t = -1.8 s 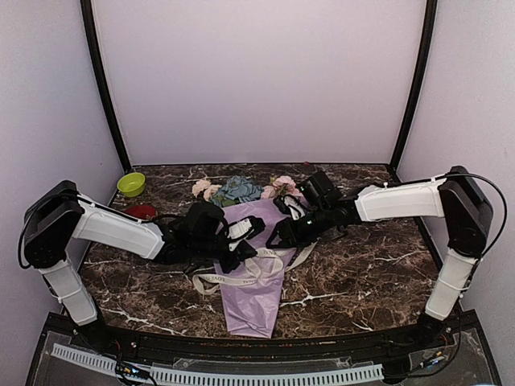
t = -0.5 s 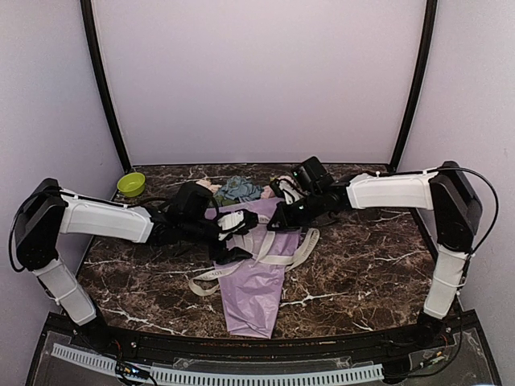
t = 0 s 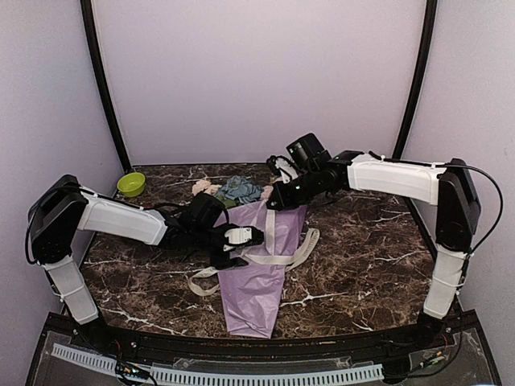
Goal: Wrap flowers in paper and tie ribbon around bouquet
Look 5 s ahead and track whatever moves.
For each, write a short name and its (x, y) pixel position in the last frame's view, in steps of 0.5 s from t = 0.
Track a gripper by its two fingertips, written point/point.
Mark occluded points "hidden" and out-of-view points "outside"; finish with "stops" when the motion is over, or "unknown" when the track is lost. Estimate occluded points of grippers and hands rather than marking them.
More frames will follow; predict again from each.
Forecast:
cream printed ribbon: (257, 255) (257, 256) (258, 257) (258, 258) (253, 260) (250, 260) (250, 260) (250, 261) (250, 261) (247, 261) (245, 260)
robot's left gripper: (246, 243)/(247, 264) (247, 251)/(247, 252) (247, 230)/(247, 231) (242, 238)/(242, 239) (240, 243)/(240, 243) (240, 244)/(240, 245) (240, 246)/(240, 246) (239, 248)/(239, 248) (238, 248)/(239, 249) (238, 250)/(238, 251) (231, 232)/(241, 253)
robot's right gripper: (268, 207)/(269, 206) (268, 225)/(269, 225) (272, 255)/(275, 254) (286, 226)/(296, 226) (272, 263)/(282, 263) (264, 256)/(273, 257) (259, 260)/(269, 259) (257, 269)/(268, 269) (258, 270)/(273, 270) (263, 267)/(265, 267) (272, 269)/(273, 269)

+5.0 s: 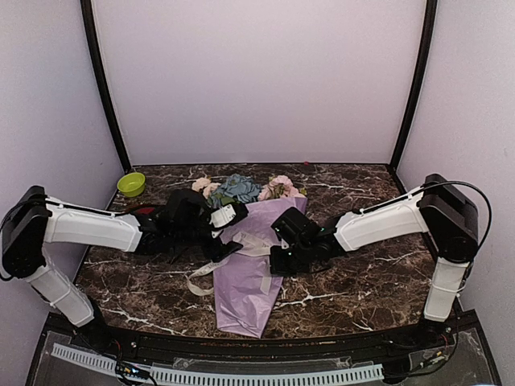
robot's left gripper: (230, 225)/(242, 247) (215, 220)/(223, 227) (205, 228)/(214, 229) (205, 247)/(215, 249) (210, 259)/(213, 260) (210, 255)/(210, 255) (208, 252)/(208, 252) stops
robot's right gripper: (272, 269)/(273, 269) (272, 270)/(273, 270) (273, 270)/(273, 270) (273, 270)/(274, 270) (273, 270)/(274, 270) (273, 271)/(274, 271) (282, 268)/(283, 268) (280, 273)/(293, 271) (275, 265)/(284, 264) (281, 263)/(282, 263) (276, 265)/(280, 264)

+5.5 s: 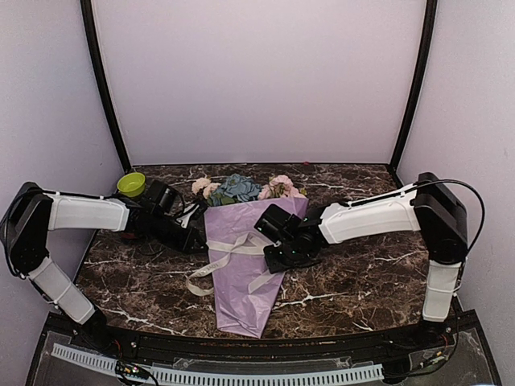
flower bouquet in purple paper: (249, 247) (249, 247) (249, 247) (249, 247) (251, 246) (257, 238) stops
cream printed ribbon: (244, 257) (244, 256) (245, 255) (245, 255) (243, 251) (248, 257) (259, 257) (257, 260) (257, 262) (257, 263) (251, 262)
robot's left gripper: (207, 249)/(207, 249) (202, 240)/(203, 240) (199, 235)/(199, 235) (199, 230)/(200, 230) (168, 215)/(168, 214) (91, 227)/(92, 227) (75, 239)/(75, 238) (71, 245)/(71, 244) (69, 251)/(69, 250) (68, 252)/(68, 251) (84, 234)/(85, 233)
robot's right gripper: (277, 263)/(277, 263) (270, 265)/(271, 265) (259, 262)/(260, 262) (253, 257)/(254, 256) (274, 237)/(274, 237) (408, 252)/(408, 253) (420, 257)/(421, 257) (425, 262)/(425, 262) (428, 263)/(429, 263) (430, 264)/(430, 265) (414, 235)/(415, 236)

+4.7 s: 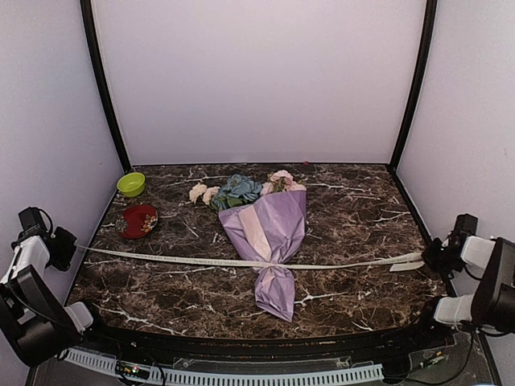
cream printed ribbon: (257, 263) (246, 261) (262, 264) (266, 264) (270, 265) (274, 265) (280, 264) (282, 265) stops
robot's left gripper: (74, 247)/(74, 247) (90, 217)/(91, 216) (126, 228)/(148, 221) (206, 261)/(220, 283) (225, 256)/(233, 271) (225, 256)/(226, 257) (242, 242)/(243, 243) (247, 242)/(247, 242) (244, 240)/(248, 247) (223, 250)/(237, 265) (242, 251)/(242, 252)
robot's right gripper: (426, 259)/(426, 259) (379, 240)/(385, 243) (350, 228)/(378, 231) (329, 236)/(355, 237) (323, 241)/(347, 241) (311, 240)/(333, 240) (261, 226)/(268, 225) (249, 246)/(251, 246) (251, 249)/(251, 249) stops

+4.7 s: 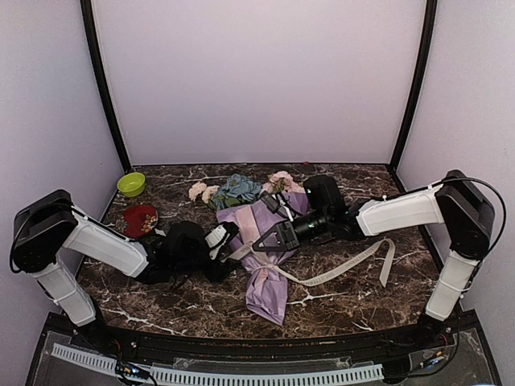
cream printed ribbon: (283, 265) (285, 265) (287, 266) (287, 266) (288, 266) (289, 266) (289, 266) (290, 266) (290, 263) (276, 252) (238, 246)
robot's left gripper: (226, 248)/(240, 263) (244, 253)/(245, 254) (256, 251)/(257, 252) (257, 247)/(264, 263) (264, 250)/(268, 259) (268, 256)/(268, 256) (268, 259)/(268, 259) (267, 261)/(267, 261) (267, 262)/(267, 262) (268, 265)/(269, 266) (271, 273)/(271, 274)
robot's right gripper: (254, 249)/(254, 249) (254, 250)/(255, 250) (254, 248)/(254, 248) (254, 247)/(254, 247) (256, 245)/(256, 245) (275, 230)/(283, 229) (389, 241)/(411, 249) (395, 253)/(396, 254) (396, 230)/(396, 230) (347, 187)/(348, 187) (179, 195)/(179, 194)

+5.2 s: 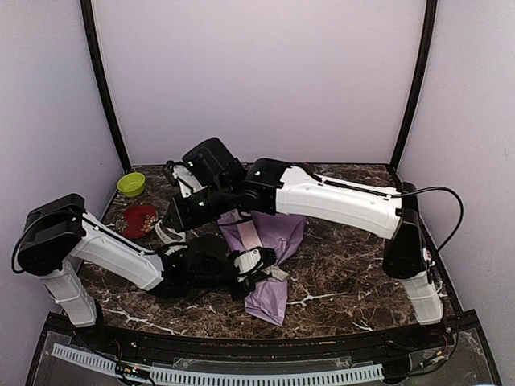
cream printed ribbon: (225, 257) (224, 263) (223, 269) (223, 269) (223, 269) (221, 270) (219, 271) (220, 272) (224, 264) (271, 278) (275, 283)
robot's left gripper: (270, 274)/(270, 275) (269, 274)/(270, 275) (267, 276)/(267, 276) (268, 275)/(268, 276) (268, 276)/(268, 276) (261, 264)/(270, 286) (174, 229)/(199, 231) (158, 269)/(167, 268) (187, 247)/(187, 247) (324, 283)/(324, 284) (355, 294)/(349, 321)
robot's right gripper: (165, 223)/(165, 223) (153, 228)/(185, 218) (239, 171)/(266, 166) (278, 251)/(289, 247) (258, 267)/(263, 265) (260, 261)/(261, 261) (259, 257)/(259, 256) (256, 254)/(257, 254) (254, 253)/(254, 253) (251, 251)/(252, 251) (255, 255)/(256, 255)

